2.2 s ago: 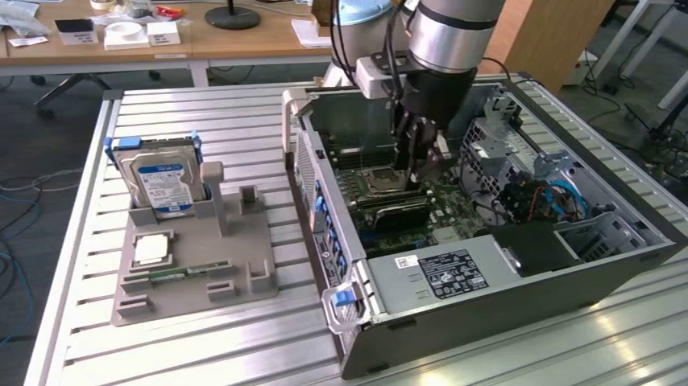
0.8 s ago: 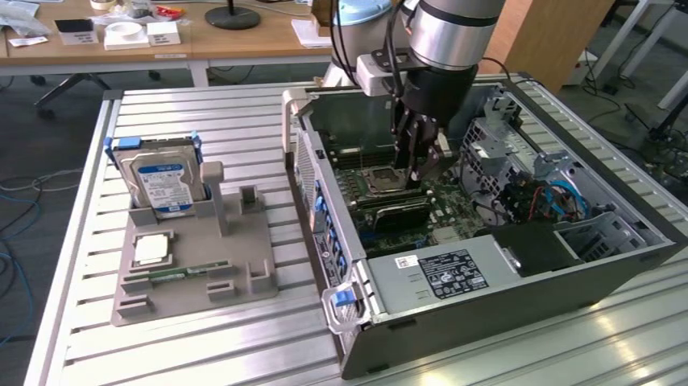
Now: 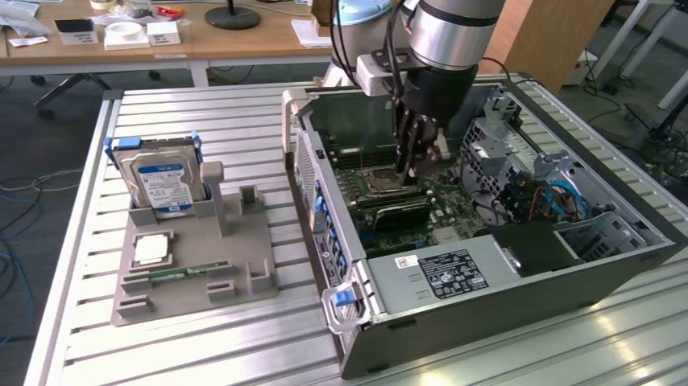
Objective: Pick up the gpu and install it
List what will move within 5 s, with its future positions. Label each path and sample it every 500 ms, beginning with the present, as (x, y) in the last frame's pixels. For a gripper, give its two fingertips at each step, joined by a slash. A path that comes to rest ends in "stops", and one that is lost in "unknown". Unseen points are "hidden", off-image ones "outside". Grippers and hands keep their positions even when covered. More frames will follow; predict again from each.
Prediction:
gripper: (401, 171)/(408, 186) (403, 177)/(405, 181) (404, 179)/(404, 179) (404, 179)/(404, 179) (404, 178)/(404, 179) (403, 176)/(403, 176) (401, 176)/(401, 176) (400, 178)/(400, 178) (399, 180)/(399, 180) stops

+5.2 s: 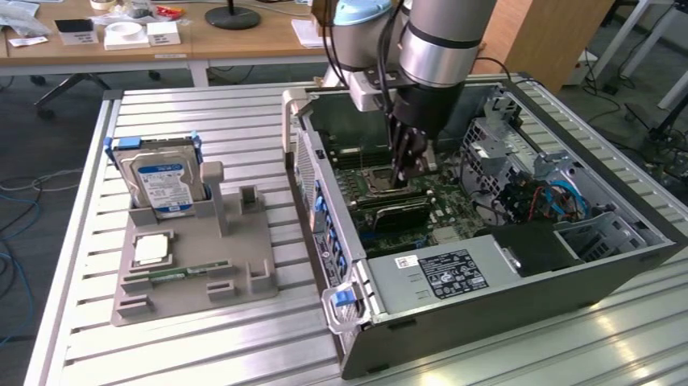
gripper: (397, 186)/(397, 186) (396, 188)/(397, 188) (395, 191)/(395, 191) (394, 194)/(394, 194) (394, 194)/(394, 195) (393, 198)/(393, 199) stops

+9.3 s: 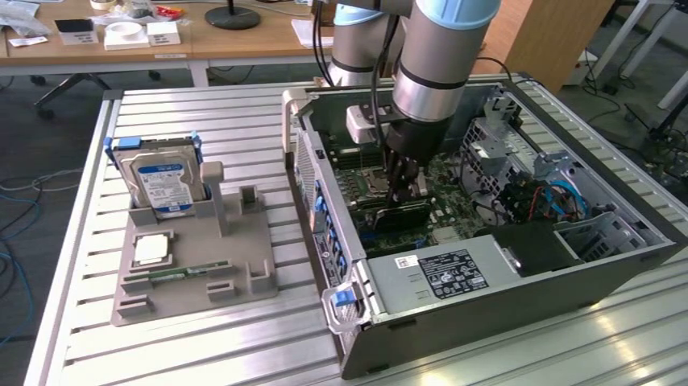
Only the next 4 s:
gripper: (392, 206)/(392, 207) (392, 206)/(392, 207) (392, 206)/(392, 206) (393, 203)/(393, 204) (394, 199)/(394, 199) (396, 193)/(396, 194) (398, 187)/(398, 187) (400, 180)/(400, 180) (401, 176)/(401, 176)

